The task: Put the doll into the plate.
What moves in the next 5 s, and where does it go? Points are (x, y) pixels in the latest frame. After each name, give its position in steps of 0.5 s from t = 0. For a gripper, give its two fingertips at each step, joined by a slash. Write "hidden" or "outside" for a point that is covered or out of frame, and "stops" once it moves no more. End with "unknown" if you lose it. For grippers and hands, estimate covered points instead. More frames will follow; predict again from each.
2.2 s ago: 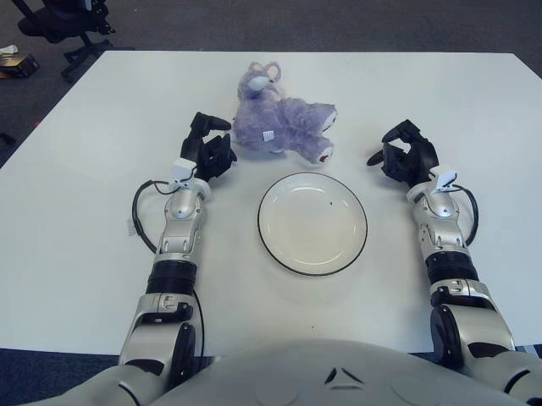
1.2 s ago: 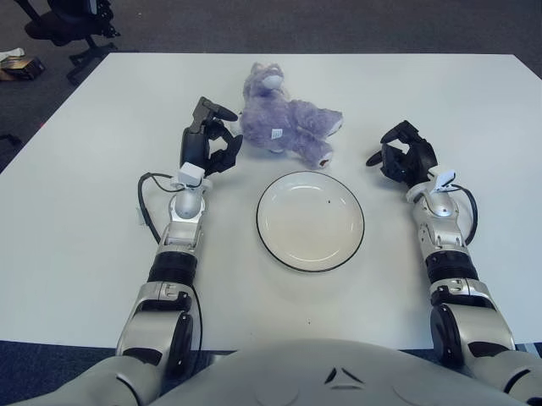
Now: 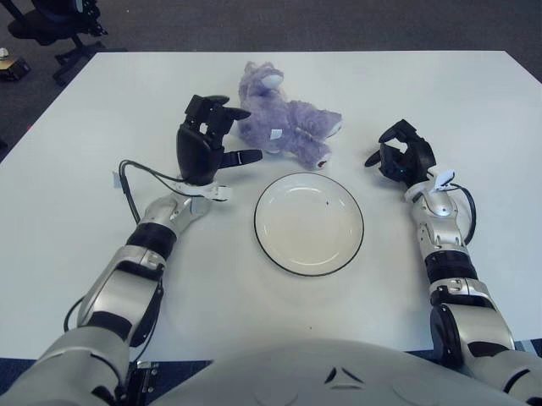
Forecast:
purple plush doll: (283, 118) (283, 118) (283, 118) (283, 118) (283, 118) (283, 118) (284, 118) (287, 115) (289, 114) stops
left gripper: (263, 155)/(251, 114) (263, 158)/(252, 96) (257, 156)/(246, 90) (256, 155)/(241, 85) (257, 156)/(242, 85) (259, 160)/(250, 89) (262, 165)/(260, 96) (264, 171)/(268, 101) (266, 169)/(273, 100) (267, 160)/(276, 93) (271, 151)/(276, 86)

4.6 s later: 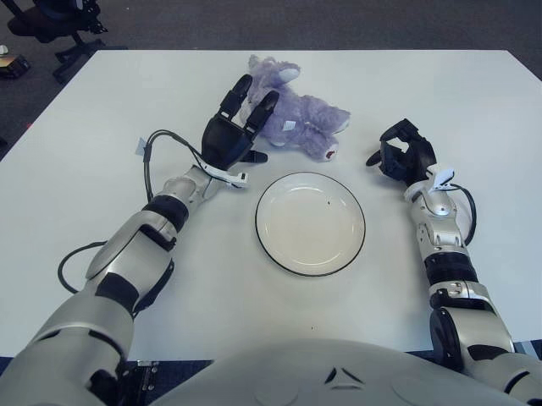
left gripper: (268, 158)/(277, 91) (272, 150)/(276, 84) (274, 146)/(276, 81) (275, 145)/(276, 79) (276, 148)/(279, 83) (278, 152)/(284, 87) (280, 152)/(288, 86) (281, 150)/(291, 84) (285, 145)/(295, 81) (291, 141)/(300, 85) (295, 142)/(301, 97)

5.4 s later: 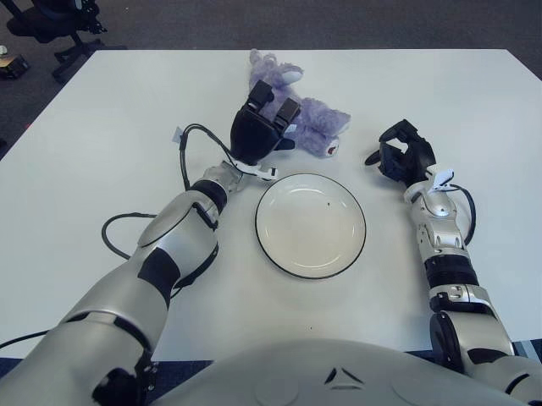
purple plush doll: (292, 108) (292, 108) (291, 108) (290, 103) (288, 98) stops
left gripper: (296, 145)/(297, 107) (295, 144)/(297, 107) (294, 144)/(297, 106) (290, 144)/(295, 97) (286, 144)/(294, 89) (285, 143)/(293, 84) (285, 143)/(293, 83) (284, 144)/(296, 84) (286, 140)/(298, 81) stops

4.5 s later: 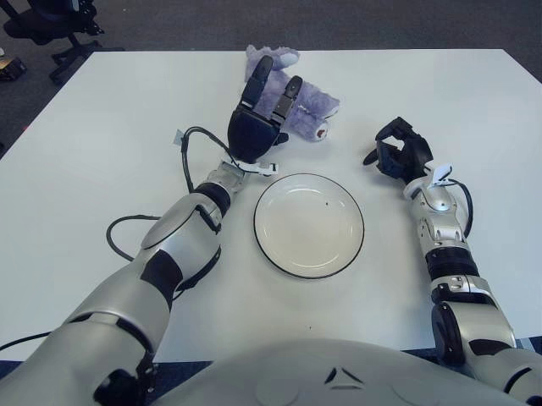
left gripper: (289, 136)/(299, 77) (286, 138)/(296, 79) (281, 141)/(293, 82) (277, 140)/(288, 81) (275, 135)/(285, 76) (273, 130)/(282, 70) (271, 125)/(280, 64) (272, 120)/(279, 56) (273, 117)/(280, 53) (272, 118)/(281, 56) (272, 120)/(281, 61)

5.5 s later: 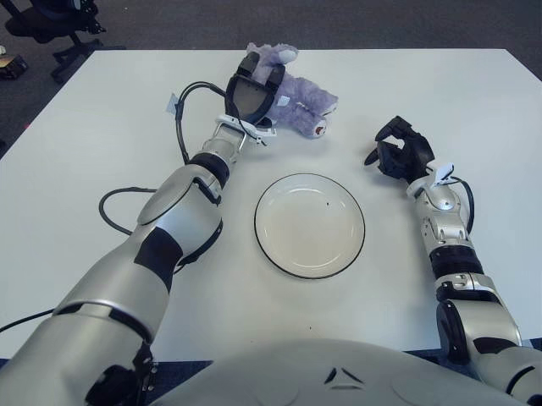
left gripper: (272, 122)/(281, 66) (270, 123)/(279, 76) (270, 121)/(279, 77) (271, 122)/(279, 79) (269, 123)/(277, 80) (269, 124)/(275, 81) (267, 120)/(269, 83) (261, 113)/(257, 85) (254, 108)/(246, 86) (249, 107)/(239, 87) (251, 109)/(240, 89)
right gripper: (365, 164)/(375, 140) (364, 164)/(375, 140) (363, 164)/(374, 140) (362, 164)/(373, 140) (362, 164)/(373, 140) (362, 164)/(373, 140) (362, 164)/(372, 139) (362, 164)/(371, 138) (365, 163)/(373, 137) (364, 156)/(371, 129) (354, 138)/(362, 114)

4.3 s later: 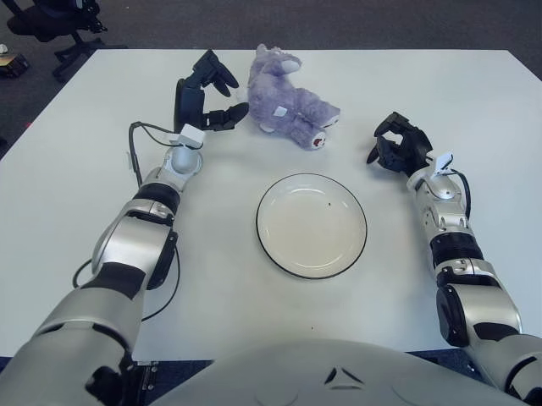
left gripper: (249, 106)/(239, 86) (250, 108)/(240, 89) (251, 111)/(241, 91) (252, 113)/(241, 93) (259, 112)/(246, 93) stops
right gripper: (368, 162)/(374, 135) (358, 145)/(366, 120) (348, 128)/(357, 105) (339, 111)/(349, 90) (319, 118)/(327, 81) (310, 121)/(315, 83) (303, 121)/(306, 83) (297, 117)/(303, 83) (292, 115)/(300, 82) (293, 117)/(302, 82) (293, 122)/(301, 86)

